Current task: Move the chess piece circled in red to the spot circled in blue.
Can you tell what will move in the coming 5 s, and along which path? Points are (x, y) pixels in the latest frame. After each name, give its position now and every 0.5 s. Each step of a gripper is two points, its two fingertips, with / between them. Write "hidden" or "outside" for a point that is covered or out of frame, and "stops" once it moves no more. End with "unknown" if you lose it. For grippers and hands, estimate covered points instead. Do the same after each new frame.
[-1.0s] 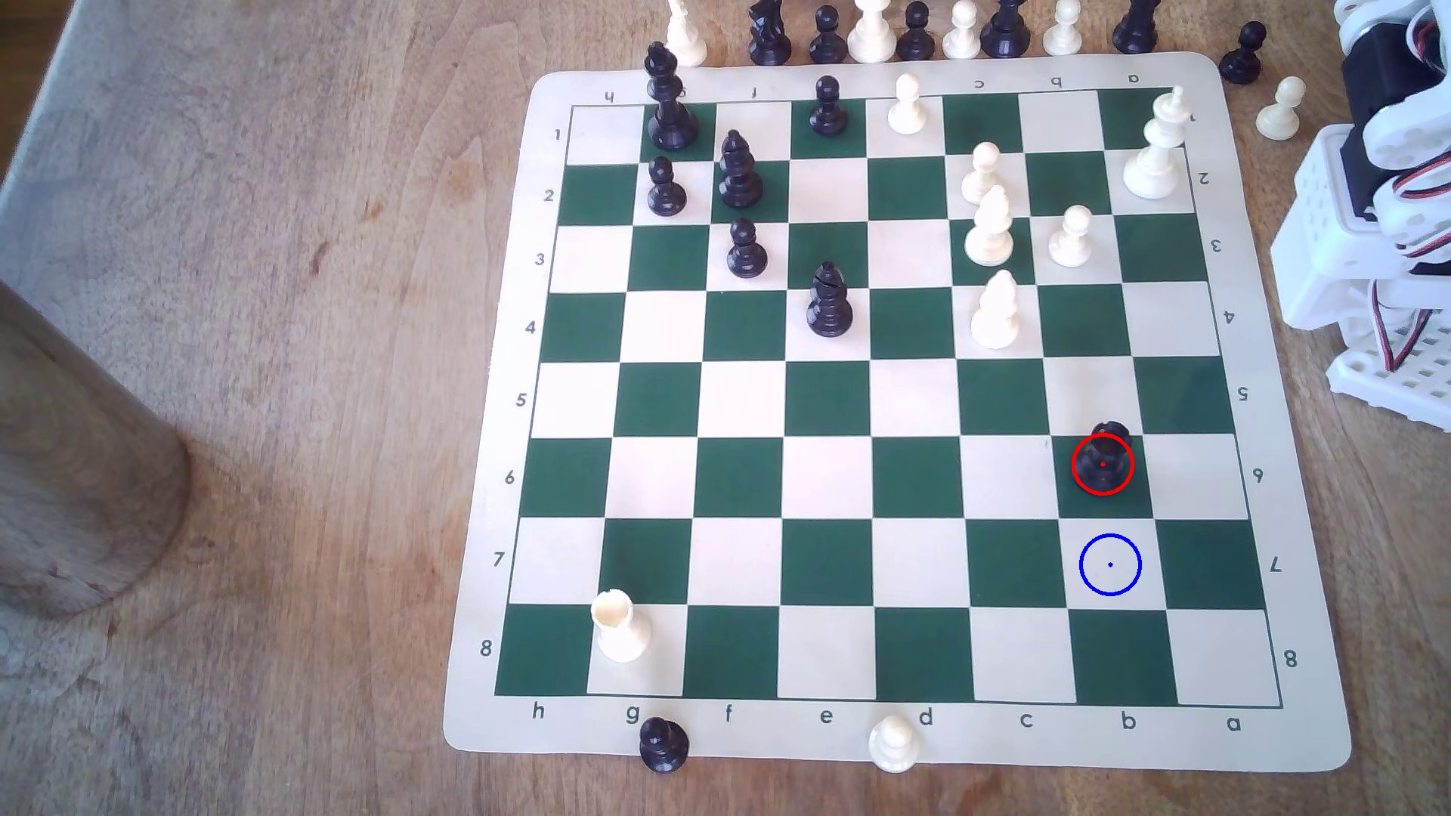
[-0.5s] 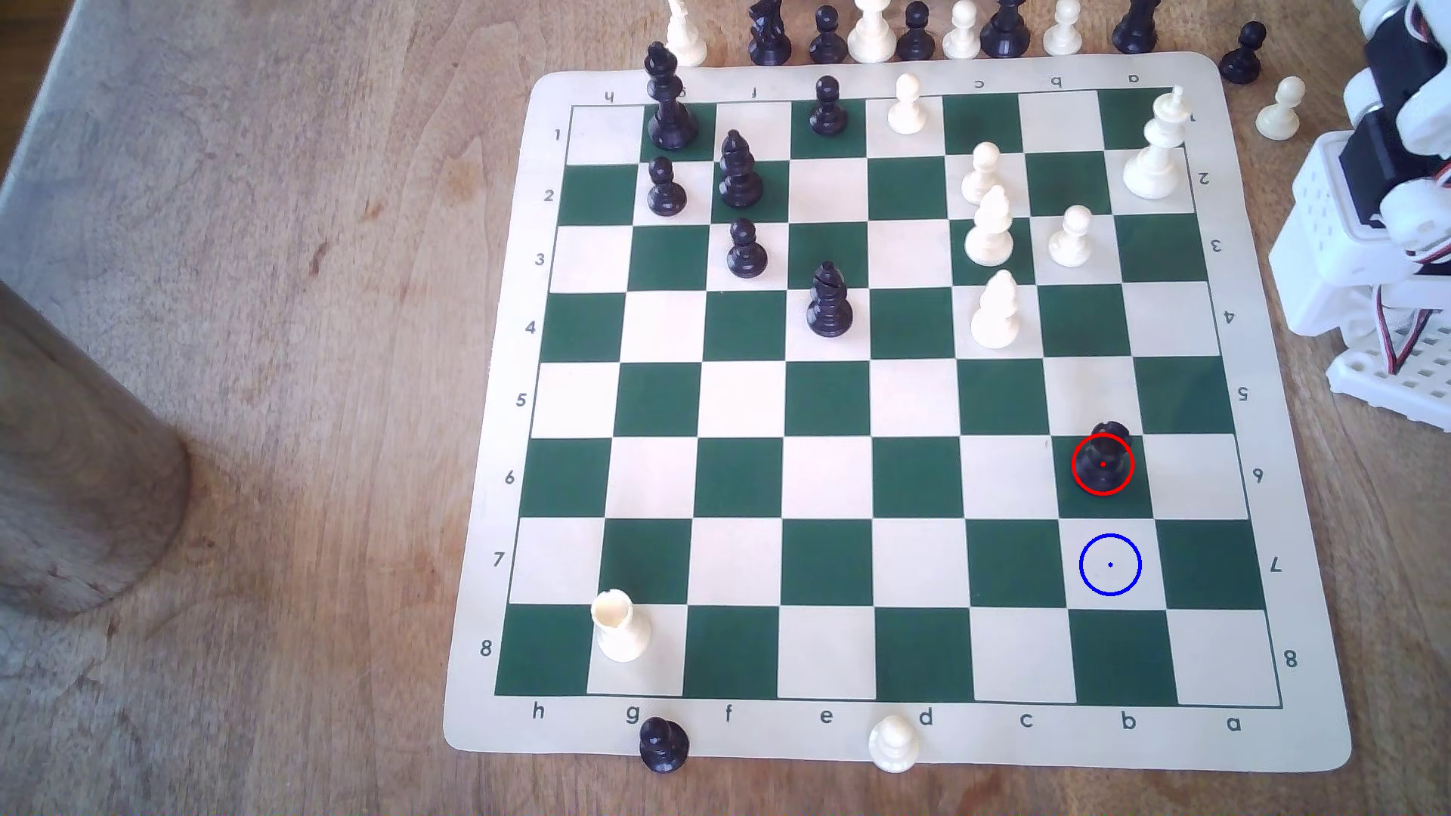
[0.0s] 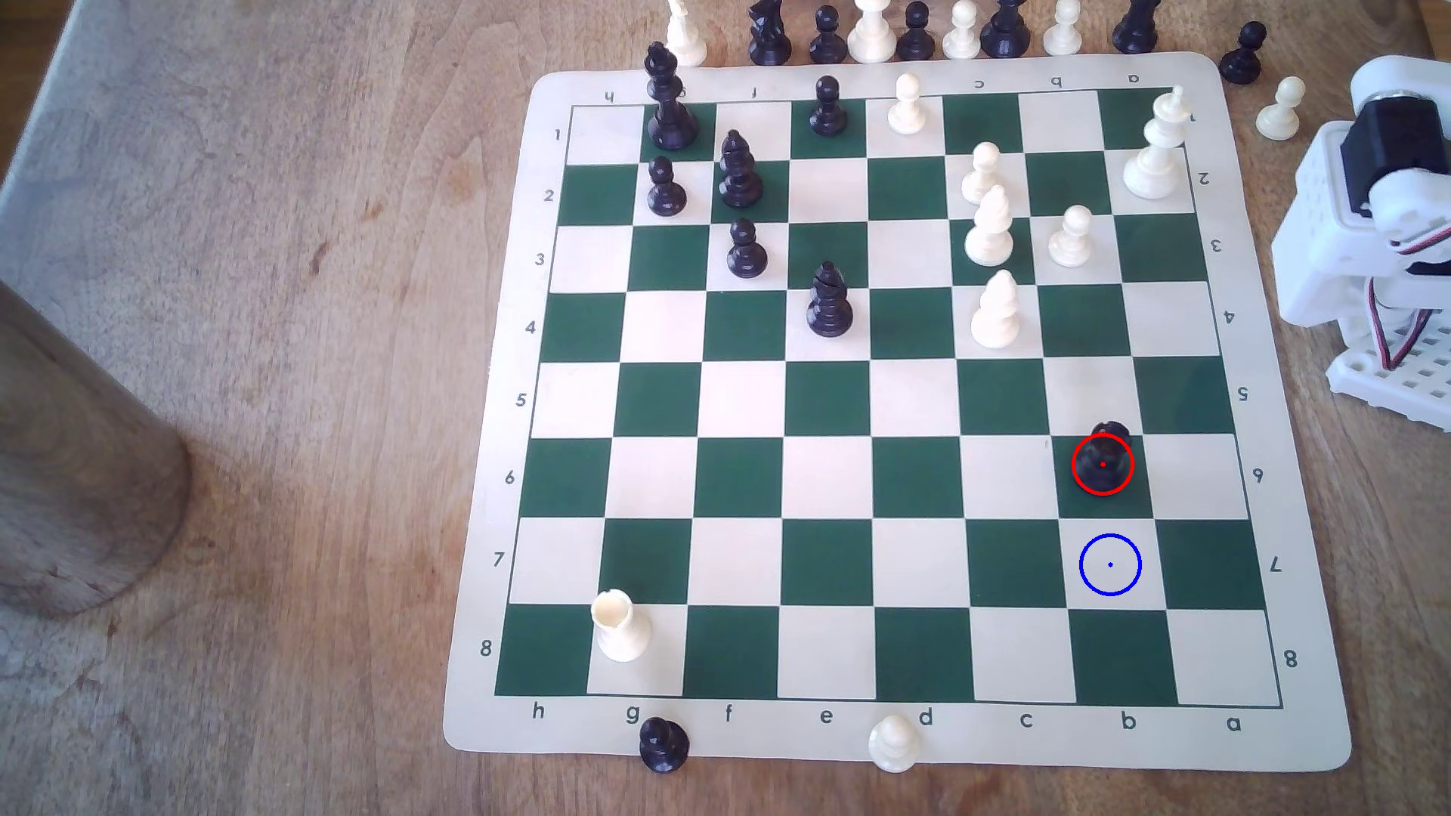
black rook chess piece: (1104, 458) (1104, 458) (1104, 458) (1104, 458) (1104, 458) (1104, 458) (1105, 486) (1107, 521) (1109, 550) stops
gripper: outside (1103, 156)/(1096, 128) (1179, 321)/(1145, 256) (1181, 408)/(1145, 350) (1133, 441)/(1107, 393) (1111, 464)/(1090, 424) (1109, 451)/(1101, 434) (1124, 495)/(1111, 477) (1119, 553)/(1106, 534) (1122, 562)/(1110, 544) (1134, 547)/(1099, 498)

